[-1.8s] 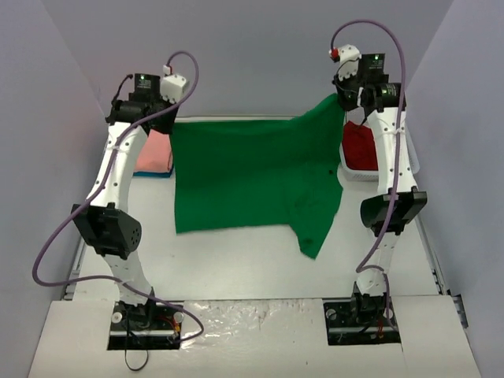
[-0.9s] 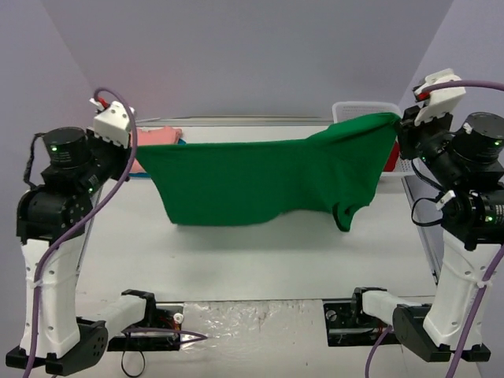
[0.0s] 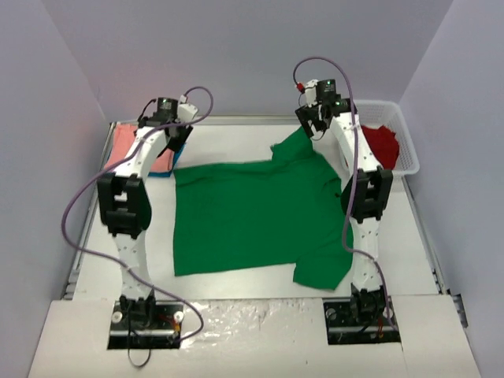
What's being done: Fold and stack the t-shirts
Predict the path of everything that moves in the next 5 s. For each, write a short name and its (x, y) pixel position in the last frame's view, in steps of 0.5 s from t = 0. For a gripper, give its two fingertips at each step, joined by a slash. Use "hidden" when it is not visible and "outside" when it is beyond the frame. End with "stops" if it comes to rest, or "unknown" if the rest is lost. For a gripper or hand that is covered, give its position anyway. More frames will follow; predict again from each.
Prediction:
green t-shirt: (265, 213) (265, 213) (265, 213) (265, 213) (265, 213) (266, 211) (266, 203) (266, 198) stops
left gripper: (168, 150)/(181, 149) (164, 160)/(178, 158) (170, 179)/(180, 179) (178, 193)/(185, 194) (189, 196)/(194, 196) (196, 193)/(199, 193) (199, 181)/(202, 181) (200, 176)/(204, 175) (199, 176)/(203, 175) (183, 178)/(190, 178) (165, 227)/(177, 217)
right gripper: (298, 117)/(310, 136) (302, 134)/(314, 156) (297, 144)/(306, 157) (295, 155)/(301, 160) (297, 162)/(301, 165) (298, 160)/(302, 163) (302, 155)/(306, 157) (303, 152)/(307, 154) (300, 151)/(306, 154) (297, 143)/(309, 161) (322, 171)/(336, 197)

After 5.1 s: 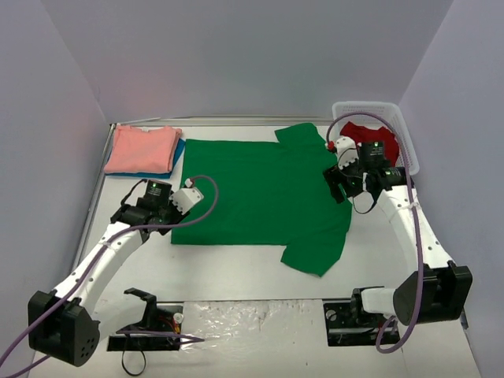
green t-shirt: (265, 196) (265, 196) (265, 196) (265, 196) (265, 196) (265, 196) (265, 196) (265, 192) (264, 184) stops
left gripper: (163, 235)/(175, 223) (163, 249)/(178, 238) (165, 257)/(181, 246) (169, 253)/(183, 244) (170, 249)/(177, 243) (169, 245)/(173, 242) (169, 243)/(172, 241) (171, 238)/(174, 235) (171, 223)/(174, 221) stops
right gripper: (326, 176)/(339, 202) (329, 181)/(339, 208) (331, 185)/(340, 212) (332, 186)/(340, 213) (332, 187)/(340, 213) (332, 188)/(340, 213) (334, 206)/(339, 217) (333, 205)/(337, 209) (323, 189)/(326, 192) (320, 202)/(334, 215) (315, 221)/(339, 240)

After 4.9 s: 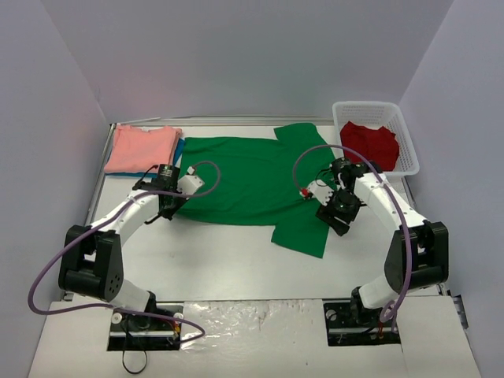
green t-shirt: (264, 183) (264, 183) (264, 183) (264, 183) (264, 184) (263, 184) (260, 189) (256, 195) (256, 195) (257, 191) (256, 189)
left gripper: (169, 220)/(172, 217) (170, 220)/(173, 217) (171, 220)/(174, 218) (171, 222)/(174, 220) (171, 223)/(174, 221) (171, 224)/(174, 222) (165, 235)/(168, 232) (159, 246)/(162, 243) (158, 246)/(161, 243) (160, 237)/(163, 233) (164, 224)/(167, 221)
right gripper: (319, 214)/(342, 235) (306, 238)/(331, 253) (296, 247)/(324, 260) (292, 248)/(320, 260) (306, 248)/(321, 255) (321, 242)/(326, 246) (328, 240)/(333, 244) (335, 239)/(340, 243) (334, 226)/(339, 229) (329, 206)/(333, 208) (324, 194)/(328, 197)

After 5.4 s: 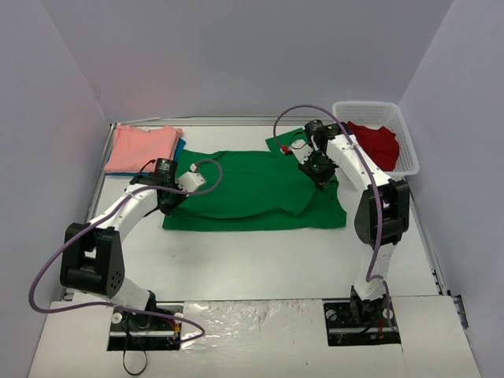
left gripper: (168, 215)/(171, 213) (171, 214)/(176, 210) (172, 212)/(181, 207) (166, 213)/(182, 200) (162, 216)/(177, 203) (163, 222)/(179, 209) (165, 226)/(181, 210) stops
right gripper: (320, 187)/(324, 190) (317, 185)/(321, 187) (311, 180)/(318, 185) (302, 169)/(319, 184) (309, 170)/(324, 186) (309, 185)/(319, 196) (298, 197)/(307, 206) (295, 200)/(302, 206) (293, 193)/(297, 196) (288, 180)/(292, 184) (286, 173)/(292, 178)

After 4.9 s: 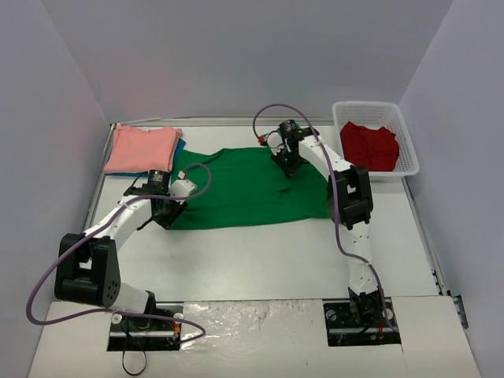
left gripper: (167, 229)/(182, 213) (167, 229)/(182, 213) (167, 229)/(182, 213) (167, 230)/(182, 214) (167, 231)/(182, 215) (168, 231)/(179, 218) (167, 230)/(174, 223) (167, 229)/(172, 225) stops
right gripper: (284, 172)/(291, 178) (295, 174)/(302, 177) (289, 186)/(296, 192) (283, 187)/(288, 192) (280, 185)/(284, 188) (288, 187)/(297, 196) (302, 189)/(319, 207) (313, 194)/(333, 217) (320, 202)/(338, 225) (324, 203)/(341, 225) (331, 202)/(342, 217)

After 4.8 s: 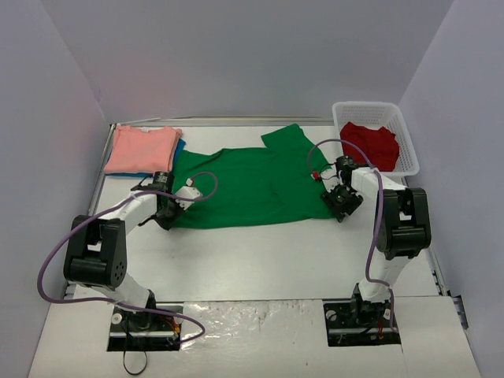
green t-shirt: (255, 183) (256, 182) (258, 187) (260, 204) (261, 216) stops
left gripper: (167, 230)/(172, 226) (164, 224)/(168, 220) (158, 225)/(162, 221) (151, 240)/(161, 234) (148, 252)/(165, 243) (166, 218)/(180, 202) (175, 198)/(183, 178) (176, 190)/(181, 175) (177, 185)/(181, 176) (178, 180)/(180, 176) (178, 179)/(180, 176)
right gripper: (326, 202)/(340, 221) (338, 203)/(344, 212) (349, 209)/(352, 212) (347, 216)/(360, 230) (338, 213)/(362, 238) (329, 186)/(346, 212) (317, 160)/(330, 186) (312, 154)/(324, 180) (309, 155)/(322, 181) (306, 155)/(319, 181) (306, 138)/(316, 164)

